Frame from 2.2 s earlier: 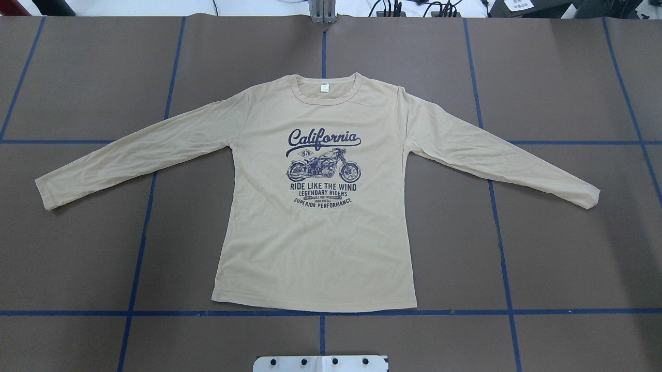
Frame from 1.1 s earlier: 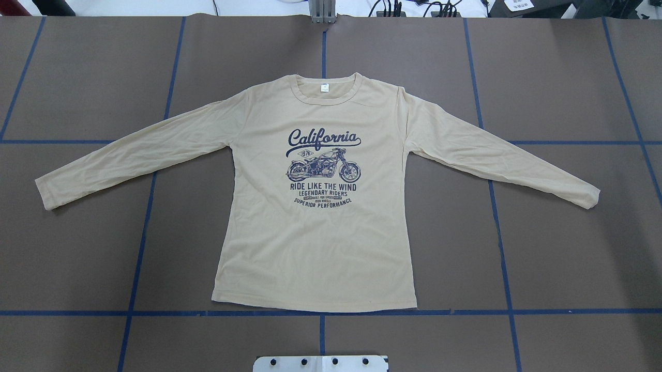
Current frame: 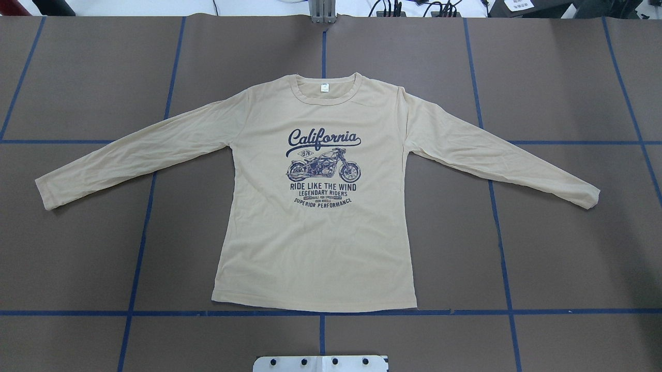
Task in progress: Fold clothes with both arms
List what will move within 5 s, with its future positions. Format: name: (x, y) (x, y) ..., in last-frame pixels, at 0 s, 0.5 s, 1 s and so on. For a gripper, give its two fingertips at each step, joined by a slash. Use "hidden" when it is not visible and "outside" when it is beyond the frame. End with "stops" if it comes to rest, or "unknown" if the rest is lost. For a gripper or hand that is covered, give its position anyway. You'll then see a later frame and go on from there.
robot's right gripper: outside (621, 160)/(655, 162) (587, 175)/(618, 180) (597, 197)/(628, 200) (580, 189)/(607, 191) (578, 191)/(604, 193) (577, 192)/(600, 194) (581, 192)/(588, 193) (577, 183)/(578, 184) (550, 137)/(551, 137) (464, 102)/(465, 102)

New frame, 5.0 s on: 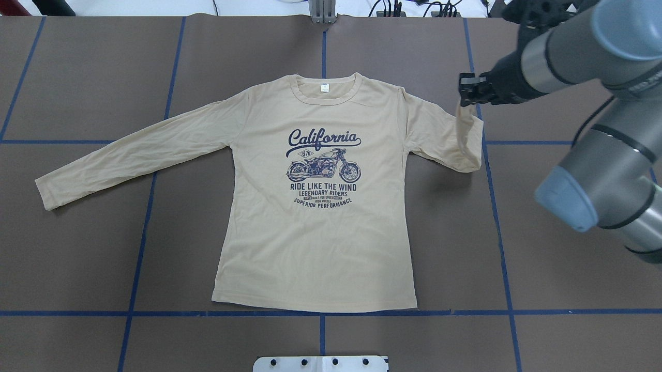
beige long-sleeve shirt: (304, 183) (296, 185) (293, 186) stops
robot's left gripper: outside outside outside outside outside outside outside outside outside outside/(22, 173) (16, 163)/(41, 169)
robot's right gripper: (460, 102)/(461, 102) (353, 77)/(354, 77) (266, 69)/(268, 69) (232, 109)/(234, 109) (218, 112)/(230, 113) (199, 97)/(241, 101) (264, 83)/(306, 85) (398, 81)/(440, 75) (520, 98)/(563, 86) (562, 111)/(603, 99) (564, 112)/(605, 100)

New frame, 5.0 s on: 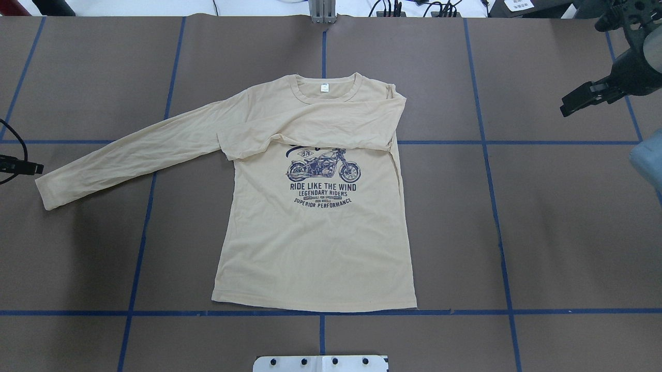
beige long-sleeve shirt: (291, 188) (291, 188) (291, 188) (291, 188) (291, 188) (291, 188) (291, 188) (293, 188) (300, 188) (309, 189) (313, 191)
robot's left gripper: (16, 163)/(41, 169) (28, 171)/(49, 176) (32, 176)/(52, 181) (33, 178)/(51, 182) (34, 178)/(51, 182) (36, 179)/(50, 182) (46, 179)/(46, 179) (64, 171)/(64, 171) (120, 123)/(120, 123) (201, 94)/(202, 94) (295, 67)/(295, 67)

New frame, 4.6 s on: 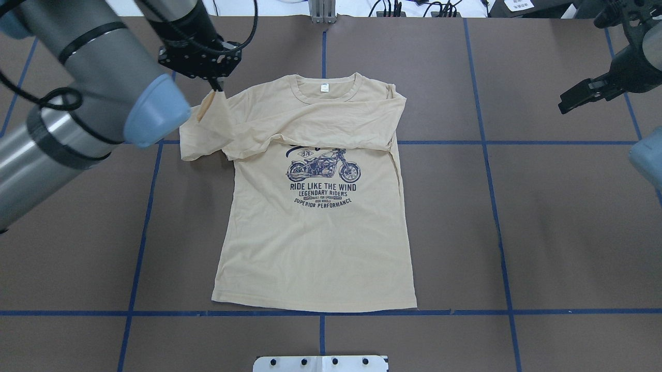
robot's left gripper: (221, 85)/(222, 85) (316, 72)/(316, 72) (374, 115)/(374, 115) (387, 126)/(392, 124) (372, 129)/(410, 117) (301, 157)/(343, 153) (225, 188)/(267, 190) (199, 228)/(240, 233) (194, 268)/(235, 268) (200, 284)/(234, 283) (214, 286)/(233, 286)
robot's right gripper: (562, 109)/(603, 97) (562, 109)/(603, 97) (562, 108)/(603, 96) (561, 108)/(602, 96) (554, 106)/(596, 95) (505, 123)/(548, 119) (459, 182)/(504, 183) (426, 248)/(471, 251) (417, 271)/(462, 273) stops

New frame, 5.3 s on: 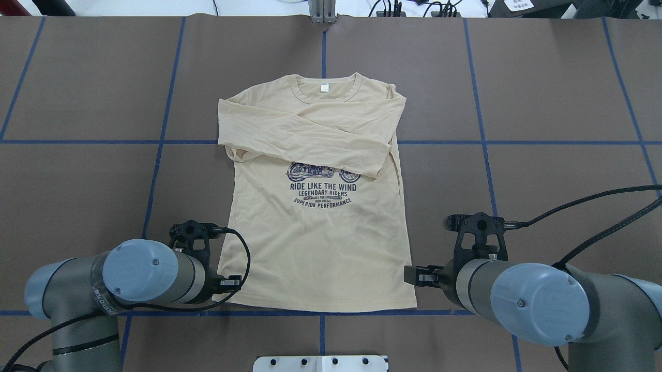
beige long-sleeve shirt: (316, 192) (316, 192) (316, 192) (316, 192) (316, 193) (316, 193) (316, 193) (316, 193) (316, 193) (315, 196) (316, 213)
robot's left gripper: (215, 286)/(232, 286) (214, 288)/(232, 287) (216, 290)/(230, 290) (223, 292)/(224, 292) (226, 296)/(227, 296) (226, 296)/(227, 296) (226, 296)/(227, 296) (227, 296)/(228, 296) (227, 296)/(228, 296) (229, 297)/(230, 297) (226, 317)/(227, 317)
robot's right gripper: (415, 271)/(460, 274) (415, 271)/(460, 274) (415, 271)/(460, 274) (415, 274)/(460, 276) (406, 286)/(449, 287) (403, 296)/(435, 297) (404, 301)/(430, 302) (406, 301)/(424, 301) (411, 300)/(412, 300) (409, 296)/(409, 296) (422, 305)/(422, 305)

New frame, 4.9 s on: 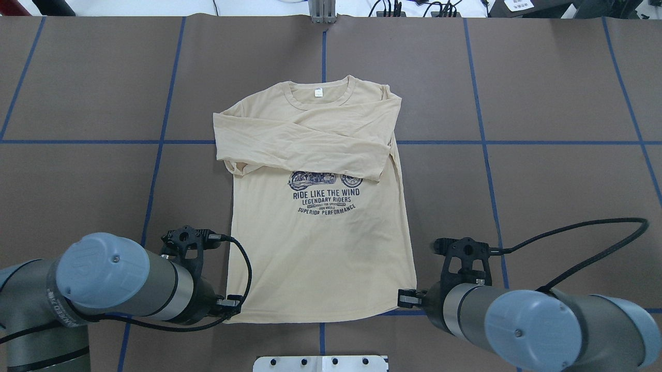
beige long-sleeve shirt: (314, 202) (322, 250) (320, 244) (321, 210) (320, 200) (319, 197) stops
robot's left gripper: (228, 312)/(229, 312) (211, 345)/(212, 345) (225, 306)/(226, 305) (229, 221)/(230, 221) (222, 180)/(223, 180) (233, 159)/(233, 159) (227, 152)/(228, 152) (225, 142)/(229, 142) (209, 141)/(241, 140) (182, 186)/(221, 186) (202, 243)/(240, 240)
robot's right gripper: (415, 297)/(416, 297) (447, 345)/(447, 345) (422, 282)/(423, 282) (419, 206)/(420, 206) (411, 166)/(411, 166) (400, 147)/(400, 147) (401, 139)/(401, 139) (406, 132)/(408, 133) (401, 119)/(427, 126) (413, 114)/(451, 119) (418, 114)/(456, 118)

